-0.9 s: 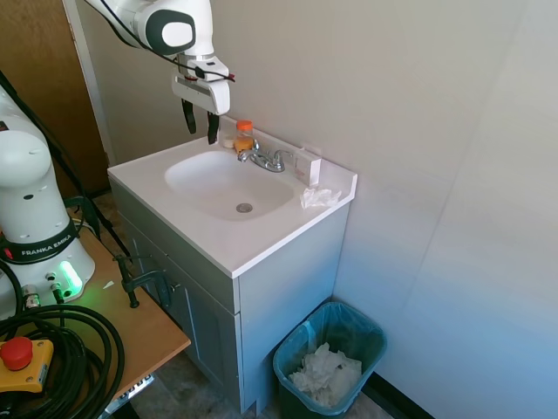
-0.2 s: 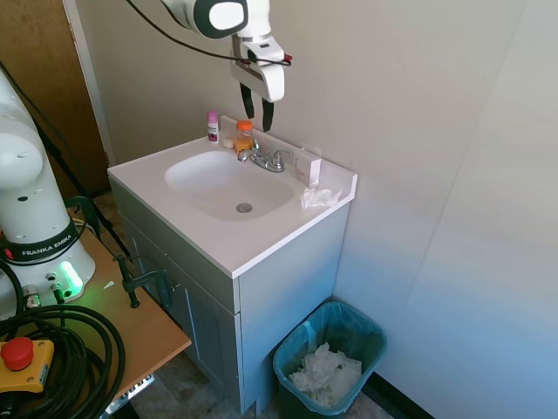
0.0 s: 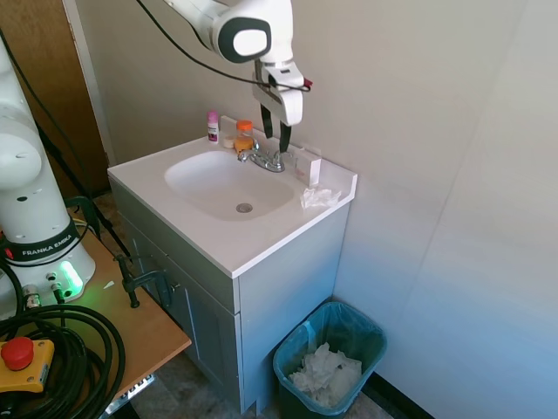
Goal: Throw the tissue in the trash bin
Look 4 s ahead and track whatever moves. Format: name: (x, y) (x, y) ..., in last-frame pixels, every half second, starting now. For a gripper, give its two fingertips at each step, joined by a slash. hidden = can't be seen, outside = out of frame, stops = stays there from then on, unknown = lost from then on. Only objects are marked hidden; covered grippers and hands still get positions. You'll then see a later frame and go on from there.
crumpled white tissue: (320, 198) (320, 198) (320, 198) (319, 198) (324, 200) (338, 219) (358, 253) (355, 281) (325, 361)
white gripper with black fingers: (269, 138)/(282, 152) (298, 169)/(308, 185) (311, 186)/(319, 203) (316, 194)/(319, 204) (322, 199)/(324, 203) (337, 218)/(338, 220) (358, 252)/(359, 254) (362, 258)/(364, 262) (366, 247)/(369, 258)

